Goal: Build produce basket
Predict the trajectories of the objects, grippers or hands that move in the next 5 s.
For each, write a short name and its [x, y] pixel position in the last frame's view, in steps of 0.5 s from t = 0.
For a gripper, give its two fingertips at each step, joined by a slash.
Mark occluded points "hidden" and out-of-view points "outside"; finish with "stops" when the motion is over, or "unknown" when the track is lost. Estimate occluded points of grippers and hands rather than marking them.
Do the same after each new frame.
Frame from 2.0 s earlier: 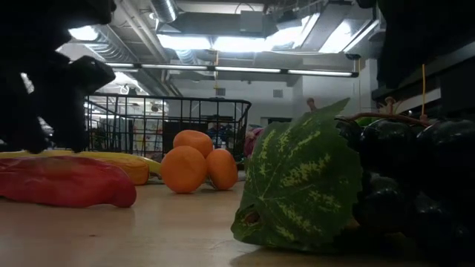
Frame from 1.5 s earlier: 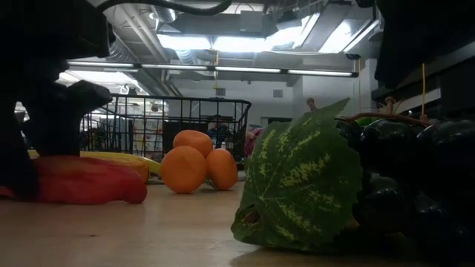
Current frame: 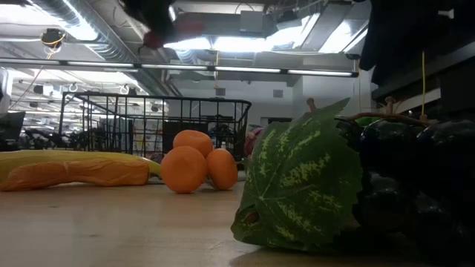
red chili pepper: [172, 33] [156, 79] [140, 126] [128, 162] stops
orange carrot: [76, 174] [76, 174] [76, 174] [76, 174] [76, 174] [76, 174] [76, 174] [76, 174] [75, 172] [84, 143] [157, 49]
cluster of oranges on a stem: [198, 162] [198, 162] [198, 162] [198, 162] [198, 162] [198, 162] [198, 162] [198, 162] [198, 162] [208, 158] [213, 160]
robot's left gripper: [179, 35]/[182, 38] [180, 60]/[186, 61] [165, 75]/[173, 72] [126, 59]/[124, 39] [40, 72]/[36, 57] [36, 116]/[25, 110] [72, 165]/[68, 173] [83, 180]/[83, 190] [79, 185]/[79, 187] [82, 177]/[80, 178] [173, 55]/[172, 53]
robot's right gripper: [361, 82]/[373, 93] [358, 78]/[370, 91] [358, 79]/[370, 91] [353, 77]/[365, 89] [350, 76]/[363, 88] [348, 74]/[361, 87] [348, 74]/[361, 87] [342, 72]/[355, 84] stops

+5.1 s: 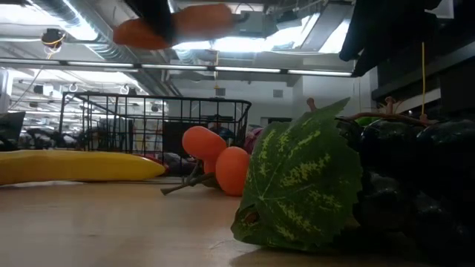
red chili pepper: [128, 162] [128, 162] [128, 162] [128, 162] [128, 162] hidden hidden hidden hidden hidden [111, 162]
orange carrot: [174, 27] [168, 44] [156, 75] [151, 130] [143, 156] hidden hidden hidden hidden hidden [126, 160]
black wire basket: [157, 135] [157, 135] [157, 135] [157, 135] [157, 135] [134, 129] [128, 128] [128, 128] [128, 128] [133, 131] [145, 134]
robot's left gripper: [177, 45]/[177, 44] [164, 50]/[164, 52] [147, 79]/[148, 81] [143, 89]/[146, 98] [137, 91]/[141, 102] [95, 91]/[96, 96] [112, 68]/[115, 72] outside [62, 50]/[39, 30] [64, 123]/[46, 127] [128, 131]/[124, 134]
robot's right gripper: [342, 72]/[355, 84] [336, 69]/[350, 81] [335, 68]/[349, 80] [335, 68]/[349, 80] [335, 68]/[349, 81] [335, 68]/[349, 80] [334, 67]/[348, 80] [328, 64]/[343, 76] stops

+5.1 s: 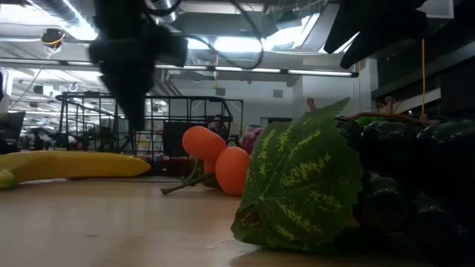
yellow banana: [70, 165] [73, 165] [73, 165] [73, 165] [73, 165] [73, 165] [73, 165] [74, 165] [75, 165] [70, 155] [53, 136]
robot's left gripper: [144, 131]/[141, 133] [181, 126]/[183, 126] [183, 95]/[184, 86] [88, 60]/[78, 40] [17, 87]/[22, 78] [9, 134]/[20, 131] [6, 141]/[22, 137] [11, 153]/[31, 151] [10, 164]/[32, 164] outside outside
robot's right gripper: [326, 63]/[341, 76] [326, 63]/[341, 76] [325, 62]/[341, 76] [323, 65]/[338, 79] [317, 84]/[334, 96] [315, 82]/[332, 95] stops

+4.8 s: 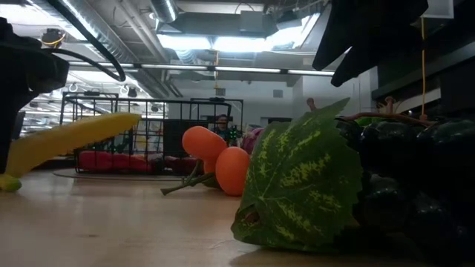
yellow banana: [63, 140] [37, 129] [37, 165] [37, 165] [37, 165] [38, 165] [55, 153] [113, 87] [171, 22] [172, 49] [166, 88]
robot's left gripper: outside outside outside outside outside/[6, 153] outside outside [63, 115]/[64, 108] [164, 36]/[166, 36] [159, 52]/[162, 57] [140, 78]/[145, 88]

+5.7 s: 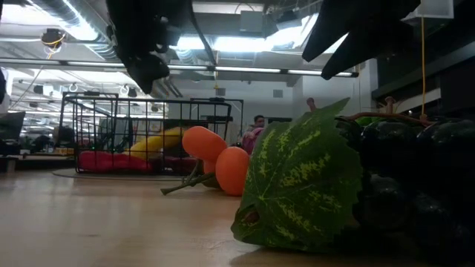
green cucumber: hidden hidden hidden hidden hidden hidden [318, 165] [276, 79] [240, 44] [214, 53] [181, 49]
robot's left gripper: [138, 79]/[145, 92] [116, 83]/[121, 93] [86, 72]/[82, 81] [67, 62]/[54, 69] [68, 61]/[55, 68] [68, 61]/[55, 68] [68, 62]/[55, 68] [68, 62]/[55, 68] [76, 59]/[65, 65] [92, 26]/[84, 29] [92, 51]/[85, 58]
robot's right gripper: [304, 71]/[321, 87] [300, 68]/[318, 84] [286, 51]/[306, 74] [355, 66]/[358, 101] [384, 190]/[369, 188] [359, 218]/[359, 211] [332, 201]/[337, 200] [273, 101]/[282, 104] [232, 48]/[241, 49] [209, 63]/[216, 64] [179, 54]/[186, 59]

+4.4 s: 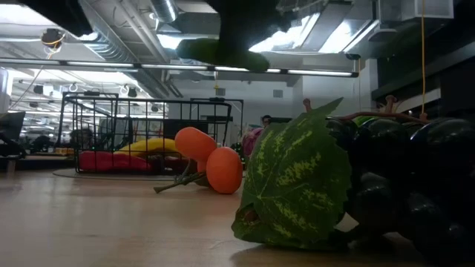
green cucumber: [223, 55] [180, 47] [183, 53] [183, 52] [183, 63] [181, 63] [181, 63] [178, 96] [175, 148] stops
robot's left gripper: [92, 32]/[84, 36] [94, 42]/[85, 51] [86, 76]/[77, 73] [87, 52]/[53, 28] [79, 47]/[33, 18] [101, 69]/[69, 51] [117, 71]/[96, 59] stops
robot's right gripper: [219, 64]/[227, 64] [178, 52]/[185, 56] [181, 57]/[188, 62] [181, 56]/[188, 60] [180, 66]/[187, 70] [179, 66]/[185, 71] [179, 67]/[185, 71] [178, 66]/[189, 74] [193, 47]/[206, 63] outside/[277, 11] outside

